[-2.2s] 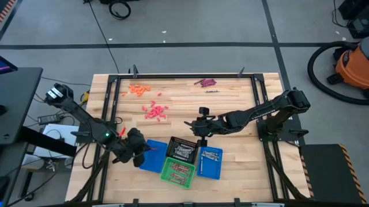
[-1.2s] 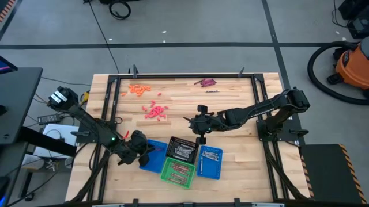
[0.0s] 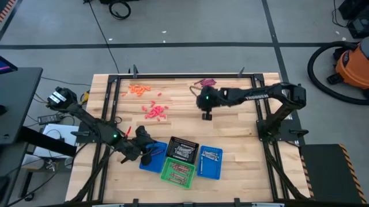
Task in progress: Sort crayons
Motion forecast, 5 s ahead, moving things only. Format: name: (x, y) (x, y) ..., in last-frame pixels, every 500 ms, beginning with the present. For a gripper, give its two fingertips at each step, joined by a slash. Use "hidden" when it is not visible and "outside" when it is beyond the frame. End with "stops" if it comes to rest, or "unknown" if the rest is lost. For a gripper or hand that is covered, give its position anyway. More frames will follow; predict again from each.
gray crayon: hidden (212, 91) (212, 91) (212, 91) (211, 92) (206, 99) (195, 114) (188, 124) (195, 136) (204, 150) (214, 163)
robot's right gripper: (198, 106)/(199, 103) (209, 90)/(210, 86) (212, 91)/(213, 88) (215, 94)/(216, 90) (213, 94)/(213, 94) (207, 99)/(207, 99) (195, 112)/(195, 111) (189, 124)/(188, 123) (198, 137)/(198, 137) (211, 153)/(210, 152) (214, 155)/(214, 154)

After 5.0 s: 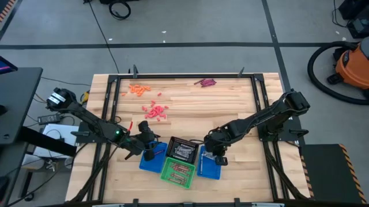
purple crayon: (209, 83) (209, 83) (209, 83) (209, 83) (209, 83) (209, 83) hidden hidden hidden (210, 104) (210, 108)
purple crayon: (208, 85) (208, 85) (208, 85) (208, 85) (208, 85) (208, 85) hidden hidden hidden (206, 106) (206, 112)
robot's right gripper: (214, 155)/(214, 154) (213, 155)/(213, 153) (209, 138)/(209, 136) (206, 114)/(206, 112) (209, 94)/(210, 91) (206, 86)/(207, 83) (208, 89)/(209, 86) (208, 99)/(208, 95) (206, 103)/(206, 100) (206, 101)/(206, 97) (208, 109)/(208, 106)

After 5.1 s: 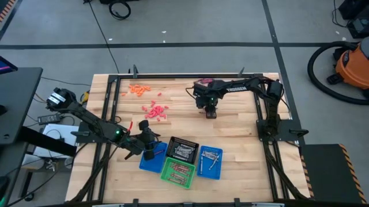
purple crayon: (210, 109) (210, 109) (209, 108) (202, 111) (189, 118) (182, 121) (178, 123) (176, 122) (175, 122) (170, 128) (159, 142)
robot's left gripper: (161, 135)/(162, 141) (161, 135)/(162, 141) (161, 136)/(162, 141) (162, 134)/(163, 140) (168, 124)/(170, 129) (171, 121)/(173, 127) (172, 120)/(174, 126) (172, 120)/(174, 125) (173, 122)/(173, 123) (172, 124)/(173, 125) (157, 141)/(157, 143)
robot's right gripper: (208, 110)/(208, 106) (209, 110)/(209, 108) (208, 108)/(208, 108) (200, 110)/(200, 110) (188, 118)/(188, 117) (179, 121)/(179, 121) (176, 123)/(176, 123) (174, 122)/(173, 122) (174, 123)/(174, 122) (178, 120)/(178, 117) (190, 117)/(190, 114)

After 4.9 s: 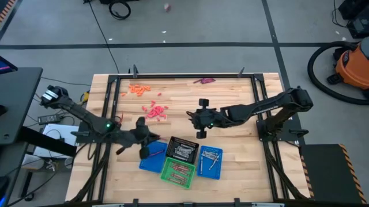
purple crayon: (161, 139) (152, 151) (151, 147) (152, 149) (152, 151) stops
purple crayon: hidden hidden hidden hidden hidden hidden hidden (206, 113) (206, 112) (206, 112) (203, 104)
robot's left gripper: (160, 136)/(160, 138) (152, 150)/(152, 151) (152, 146)/(152, 147) (153, 148)/(153, 149) (153, 147)/(154, 148) (152, 147)/(154, 152) (153, 144)/(154, 150) (154, 142)/(155, 147) (157, 141)/(158, 147) (159, 140)/(159, 145) (160, 134)/(161, 139)
robot's right gripper: (189, 118)/(189, 114) (189, 118)/(189, 114) (189, 118)/(189, 114) (189, 119)/(189, 115) (188, 119)/(189, 116) (190, 117)/(191, 113) (200, 112)/(200, 109) (207, 112)/(208, 107) (211, 115)/(212, 111) (212, 112)/(212, 111) (206, 113)/(206, 112)

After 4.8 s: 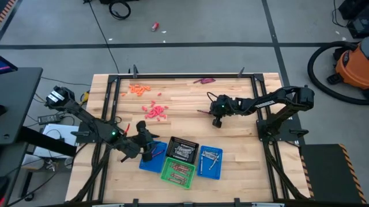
purple crayon: (204, 112) (202, 92) (201, 85) (201, 85) (200, 88) (199, 91) (197, 94) (195, 97) (193, 100) hidden hidden
purple crayon: (209, 82) (209, 82) (209, 82) (209, 82) (208, 85) (208, 88) (205, 90) (202, 93) (198, 95) (186, 105) (178, 117)
robot's left gripper: (159, 136)/(161, 142) (161, 131)/(162, 136) (162, 132)/(163, 137) (162, 132)/(163, 137) (162, 132)/(163, 137) (162, 132)/(163, 137) (162, 132)/(163, 137) (162, 132)/(163, 137) (162, 131)/(163, 136) (162, 127)/(163, 133) (163, 121)/(166, 128)
robot's right gripper: (209, 112)/(209, 112) (205, 105)/(205, 105) (208, 89)/(208, 87) (211, 84)/(211, 81) (213, 86)/(213, 82) (213, 92)/(213, 90) (211, 93)/(211, 93) (212, 93)/(212, 93) (205, 95)/(205, 95) (192, 104)/(192, 103) (185, 115)/(185, 115)

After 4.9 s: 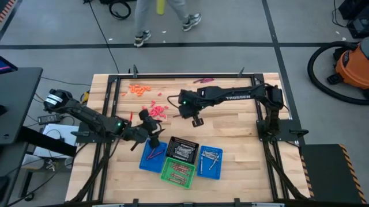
purple crayon: (179, 116) (174, 122) (171, 123) (169, 124) (168, 124) (162, 131) (155, 141) (151, 148) (153, 149) (157, 153) (160, 156)
robot's left gripper: (162, 121)/(165, 129) (166, 120)/(168, 128) (168, 118)/(170, 126) (169, 120)/(170, 124) (169, 122)/(169, 123) (166, 129)/(166, 130) (153, 147)/(153, 149) (154, 146)/(154, 148) (155, 147)/(156, 149) (155, 147)/(157, 152) (158, 145)/(159, 151)
robot's right gripper: (186, 113)/(186, 113) (180, 119)/(180, 119) (176, 121)/(176, 121) (175, 122)/(174, 122) (175, 122)/(174, 121) (183, 113)/(183, 109) (188, 110)/(188, 106) (185, 113)/(186, 109) (185, 114)/(185, 110) (186, 115)/(186, 111) (185, 109)/(186, 105)

